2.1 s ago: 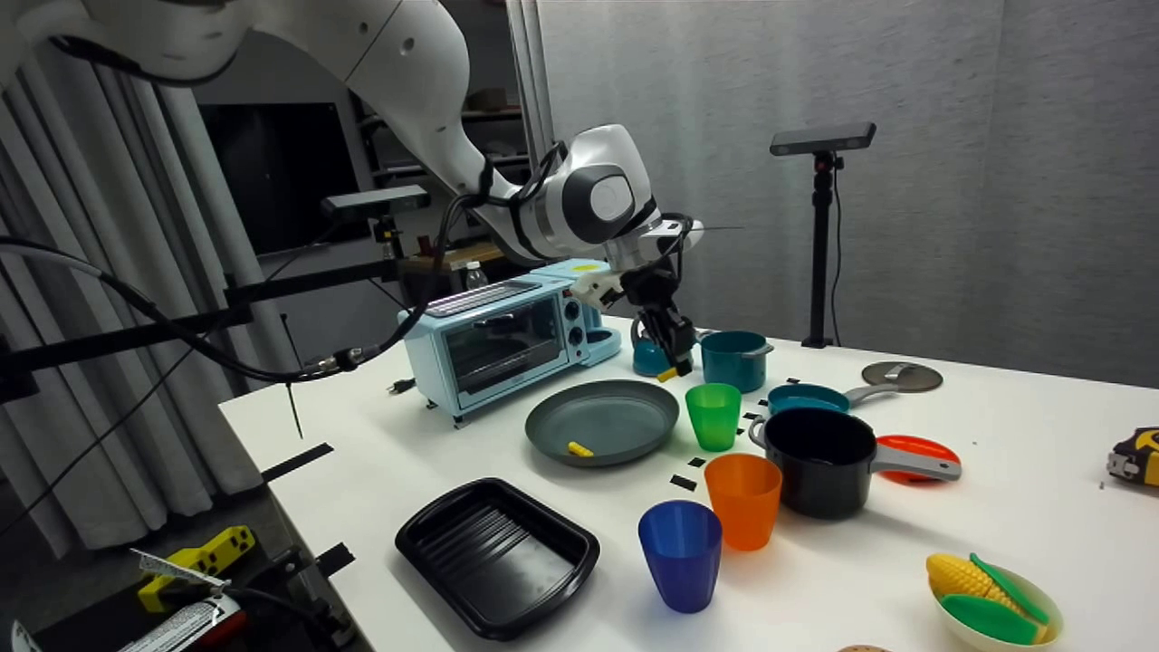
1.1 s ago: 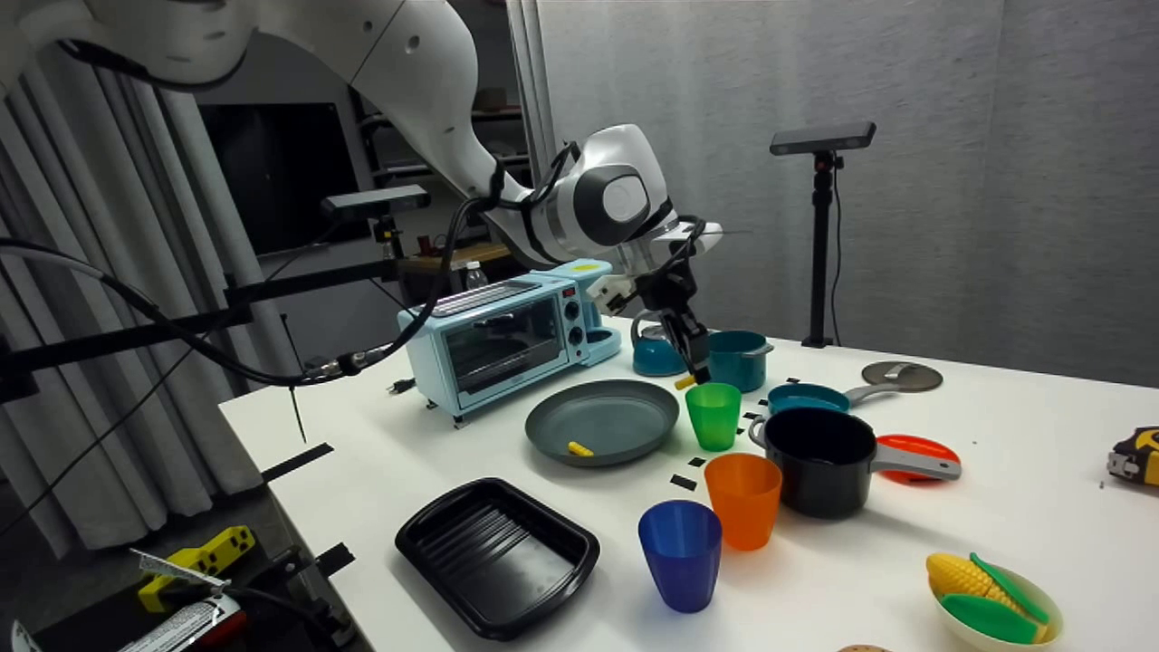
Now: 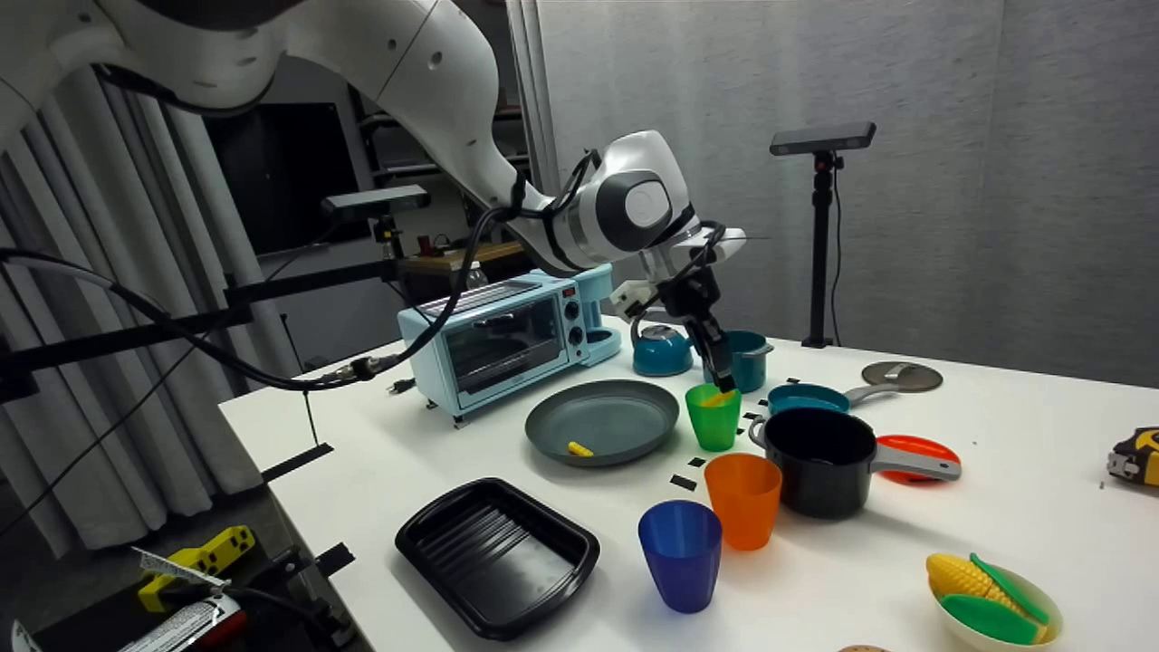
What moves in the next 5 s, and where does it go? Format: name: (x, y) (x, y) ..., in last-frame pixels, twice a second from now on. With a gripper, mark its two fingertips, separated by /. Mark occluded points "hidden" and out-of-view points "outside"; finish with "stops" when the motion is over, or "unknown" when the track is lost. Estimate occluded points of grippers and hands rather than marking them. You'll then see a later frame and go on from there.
gripper: (730, 389)/(725, 384) (733, 386)/(717, 371) (715, 367)/(695, 352) (661, 368)/(642, 354) (630, 395)/(610, 379) (602, 418)/(582, 399) (601, 433)/(587, 410) (594, 434)/(589, 409) (577, 441)/(577, 414) (574, 455)/(579, 428) (581, 455)/(585, 437)

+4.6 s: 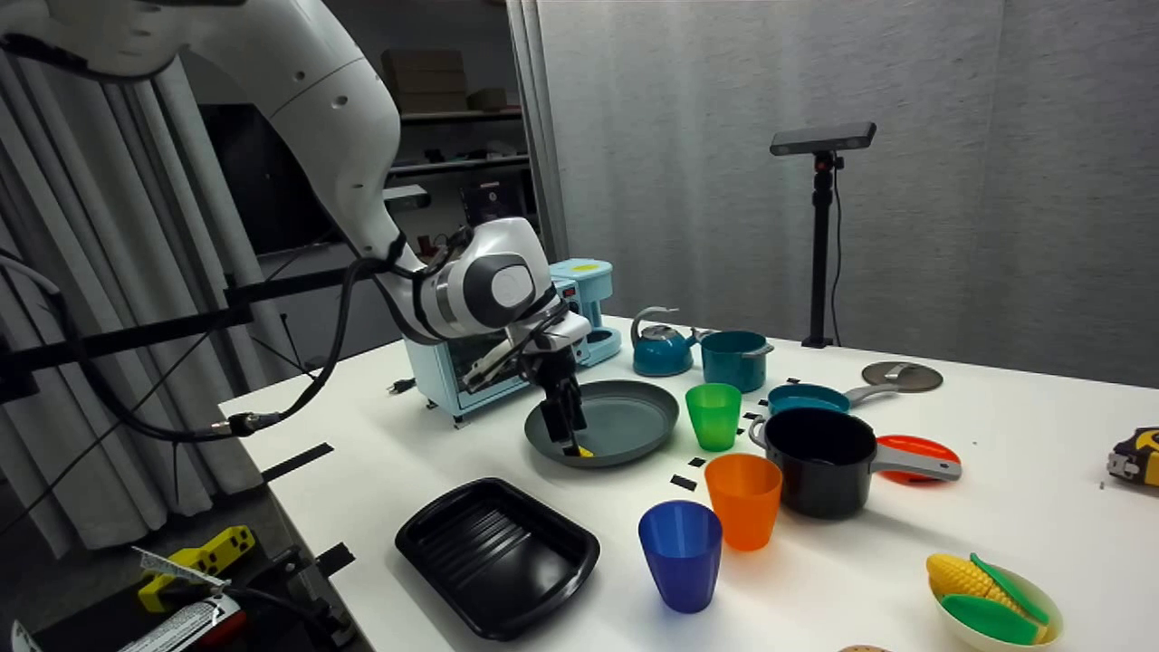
yellow toy fry: (579, 449) (585, 447) (596, 441) (614, 425) (644, 394) (673, 377) (695, 378) (708, 387) (712, 397) hidden hidden
gripper: (574, 456)/(580, 429) (583, 453)/(586, 438) (590, 445)/(592, 440) (615, 430)/(616, 425) (644, 395)/(645, 391) (674, 380)/(675, 376) (696, 382)/(697, 378) (711, 389)/(712, 385) (716, 394)/(720, 380) (713, 382)/(716, 360) (705, 351)/(698, 333)

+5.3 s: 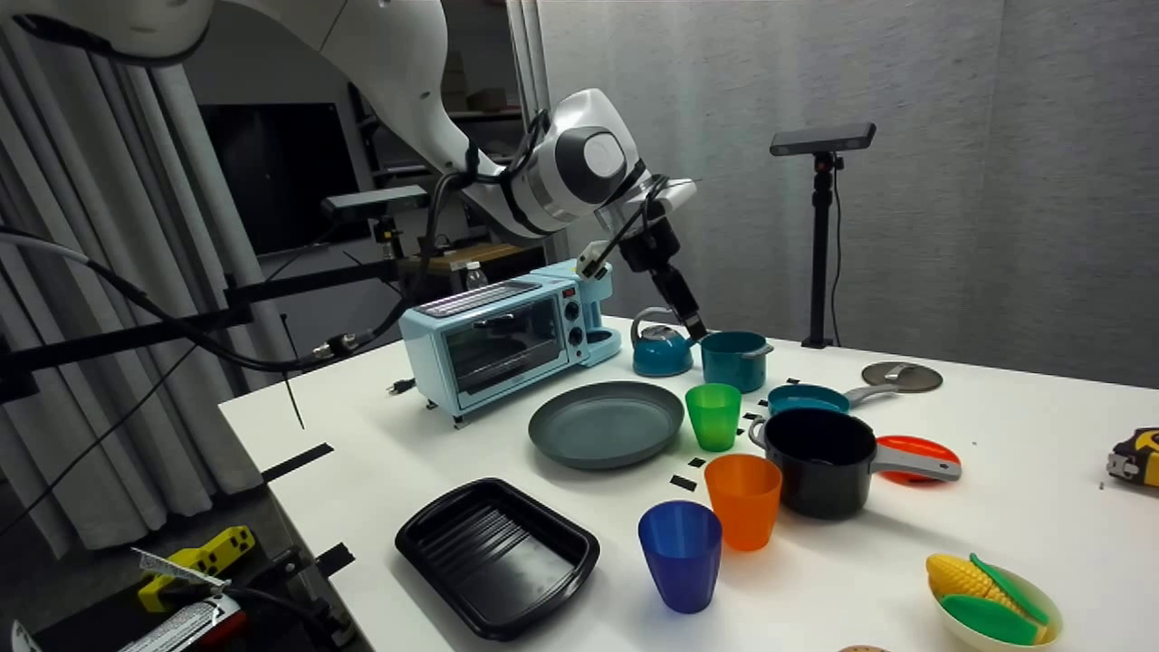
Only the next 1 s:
gripper: (702, 336)/(688, 320) (685, 335)/(664, 319) (677, 333)/(655, 318)

